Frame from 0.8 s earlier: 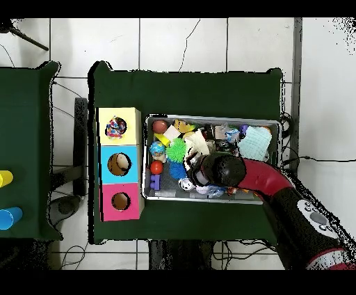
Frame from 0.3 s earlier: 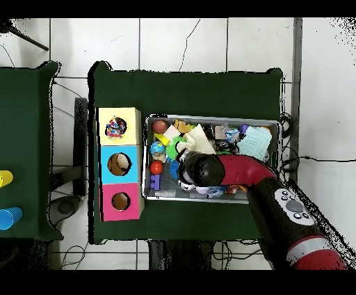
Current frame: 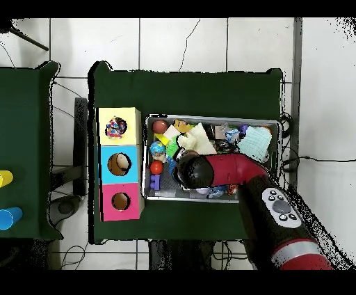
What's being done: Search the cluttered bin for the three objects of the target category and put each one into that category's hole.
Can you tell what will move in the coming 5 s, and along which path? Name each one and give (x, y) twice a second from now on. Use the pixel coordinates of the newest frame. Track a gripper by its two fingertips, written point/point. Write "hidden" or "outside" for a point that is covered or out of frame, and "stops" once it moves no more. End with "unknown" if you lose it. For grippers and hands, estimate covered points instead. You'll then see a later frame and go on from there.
cream cloth: (197, 146) (203, 143) (215, 135) (219, 133) stops
gripper: (188, 154)/(188, 154) (206, 146)/(206, 146) (231, 139)/(231, 139) (268, 143)/(268, 143) (295, 149)/(295, 149) (279, 136)/(279, 136) (252, 124)/(252, 124) (227, 127)/(228, 128) (213, 133)/(222, 141) (223, 143)/(232, 151) (231, 158)/(239, 166)

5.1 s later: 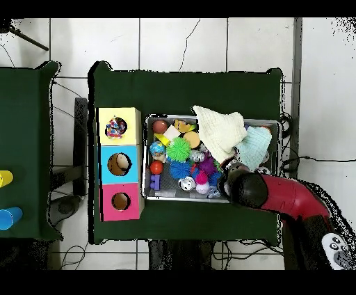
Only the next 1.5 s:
gripper: (232, 162)/(240, 170) (222, 174)/(229, 182) (196, 170)/(204, 177) (190, 170)/(197, 177)

